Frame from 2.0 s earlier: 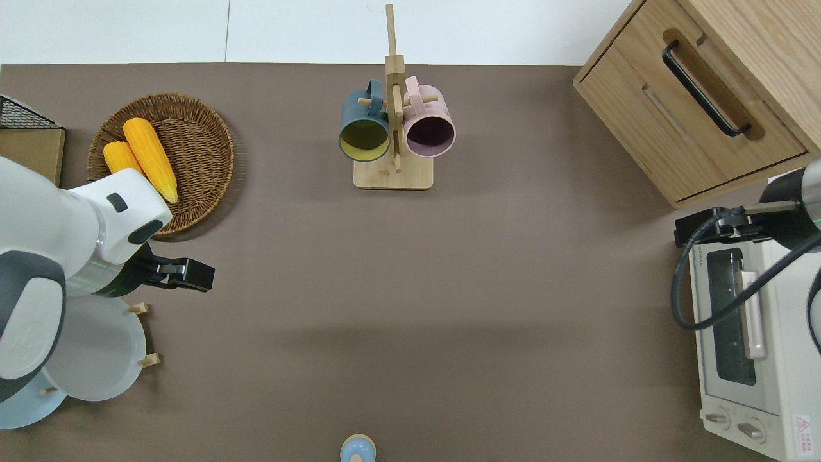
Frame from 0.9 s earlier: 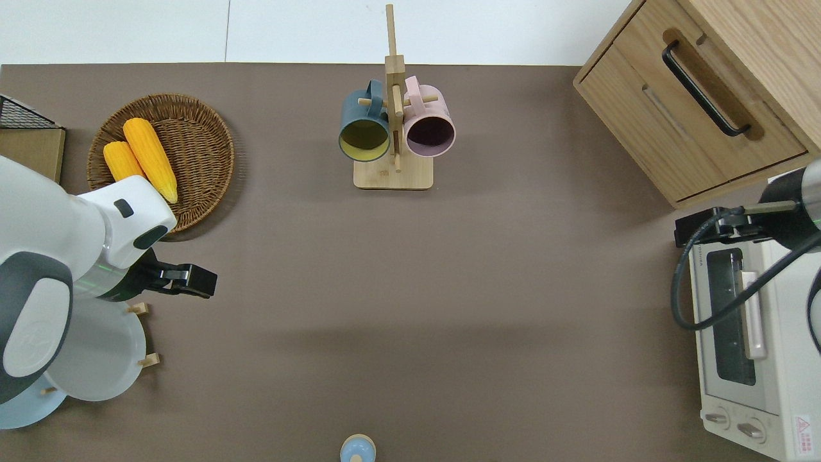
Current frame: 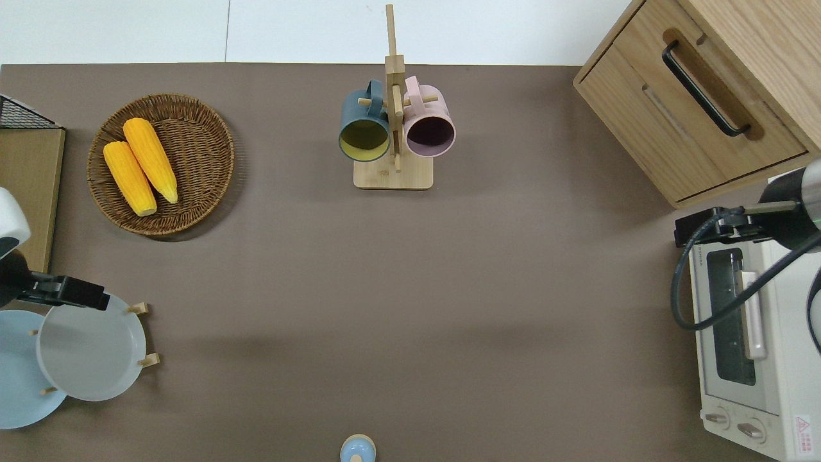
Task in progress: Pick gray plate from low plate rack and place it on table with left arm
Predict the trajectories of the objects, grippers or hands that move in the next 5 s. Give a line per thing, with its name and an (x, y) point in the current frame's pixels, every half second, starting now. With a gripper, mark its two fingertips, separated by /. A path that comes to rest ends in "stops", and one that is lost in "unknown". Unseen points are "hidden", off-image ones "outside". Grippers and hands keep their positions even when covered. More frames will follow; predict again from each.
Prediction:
gray plate: (91, 345) (91, 345) (91, 345) (91, 345) (92, 345) (92, 345) (88, 344) (77, 341) (67, 344) (73, 351) (177, 346)
left gripper: (104, 295)/(108, 303) (62, 313)/(68, 320) (59, 324)/(64, 332) (79, 340)/(83, 344) (77, 343)/(80, 345) (76, 345)/(77, 346) (74, 343)/(76, 345) (61, 339)/(63, 340) (47, 340)/(50, 341) (51, 345)/(55, 346) (145, 341)/(149, 348)

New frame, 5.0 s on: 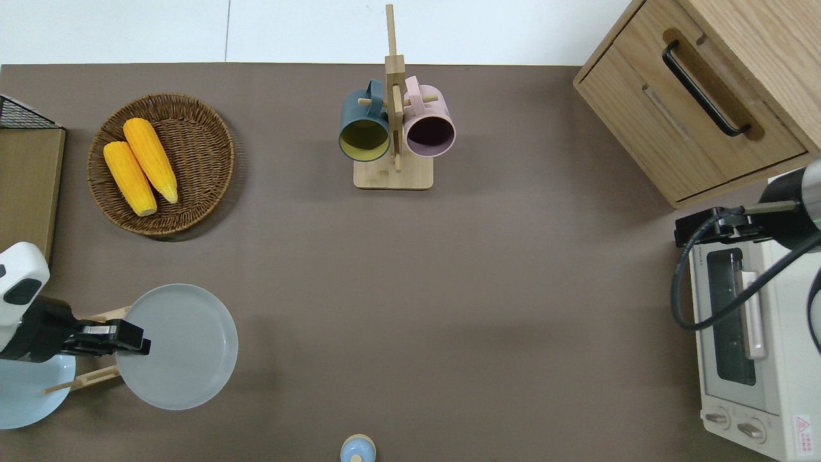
gray plate: (177, 346) (185, 348) (204, 347) (219, 349) (228, 348) (237, 347) (240, 344) stops
left gripper: (145, 341)/(149, 348) (153, 343)/(157, 348) (176, 345)/(180, 349) (191, 346)/(194, 350) (201, 346)/(204, 350) (210, 345)/(214, 349) (216, 337)/(223, 342) (224, 315)/(225, 322) (200, 289)/(199, 295) (190, 277)/(189, 284) (182, 267)/(183, 275)

